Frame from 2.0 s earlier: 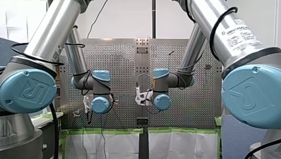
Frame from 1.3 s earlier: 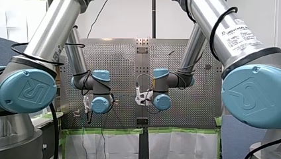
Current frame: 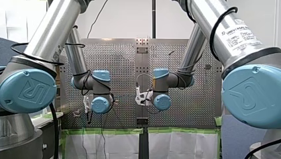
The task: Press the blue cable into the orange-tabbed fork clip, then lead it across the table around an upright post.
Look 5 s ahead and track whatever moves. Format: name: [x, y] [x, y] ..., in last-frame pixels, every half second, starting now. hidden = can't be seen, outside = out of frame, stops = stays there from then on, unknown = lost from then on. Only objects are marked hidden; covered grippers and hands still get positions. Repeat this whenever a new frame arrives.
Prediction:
robot's left gripper: [110, 97] [110, 97] [110, 97] [110, 97] [110, 97] [108, 100] [108, 102] [108, 102] [108, 102] [109, 98] [108, 94]
robot's right gripper: [151, 94] [151, 94] [151, 94] [151, 94] [151, 94] [151, 94] [151, 94] [153, 102] [157, 112] [156, 103] [149, 91]

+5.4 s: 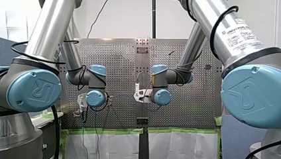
thin blue cable: [97, 121] [96, 122] [95, 123] [94, 125] [93, 126] stops
robot's left gripper: [104, 97] [100, 105] [97, 104] [98, 110] [100, 113] [99, 112] [98, 110] [97, 110] [97, 111] [98, 114] [97, 108]
robot's right gripper: [148, 94] [146, 102] [144, 109] [145, 103] [146, 104] [146, 108] [144, 109] [145, 108] [146, 113] [146, 113] [145, 109]

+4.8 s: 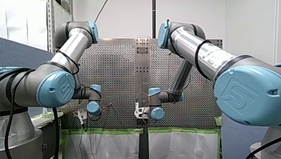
thin blue cable: [91, 126] [91, 124] [91, 124] [92, 125] [94, 125] [98, 125] [101, 124] [101, 123] stops
robot's left gripper: [98, 112] [98, 107] [98, 106] [97, 109] [98, 115] [98, 114] [100, 110] [103, 108] [104, 106] stops
robot's right gripper: [146, 111] [147, 107] [152, 107] [151, 107] [151, 107] [150, 107] stops

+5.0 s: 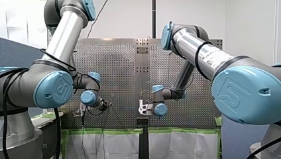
robot's left gripper: [105, 107] [106, 106] [109, 106] [112, 104] [116, 102] [118, 105] [118, 106] [117, 110] [118, 109] [119, 107] [119, 107]

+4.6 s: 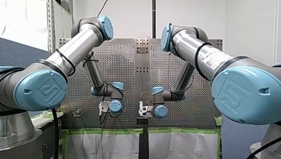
thin blue cable: [102, 122] [102, 122] [103, 121] [104, 120] [105, 117] [106, 113] [107, 109] [109, 106] [109, 104] [109, 103] [110, 101]
robot's left gripper: [119, 107] [119, 107] [120, 107] [122, 103] [126, 91] [127, 78] [128, 74] [129, 66] [132, 56] [135, 49] [138, 42]
robot's right gripper: [149, 110] [150, 111] [150, 111] [151, 108] [150, 97] [151, 82] [152, 67] [153, 57] [154, 51] [158, 43] [164, 39]

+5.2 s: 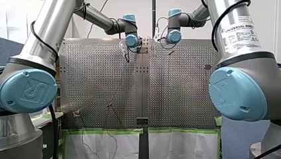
robot's left gripper: [139, 41] [145, 40] [150, 40] [153, 44] [154, 45] [156, 49] [157, 52] [156, 57] [156, 58] [154, 60] [155, 61]
robot's right gripper: [167, 39] [173, 39] [179, 38] [184, 39] [188, 39] [192, 42] [193, 46] [191, 50] [190, 55] [191, 61] [193, 67]

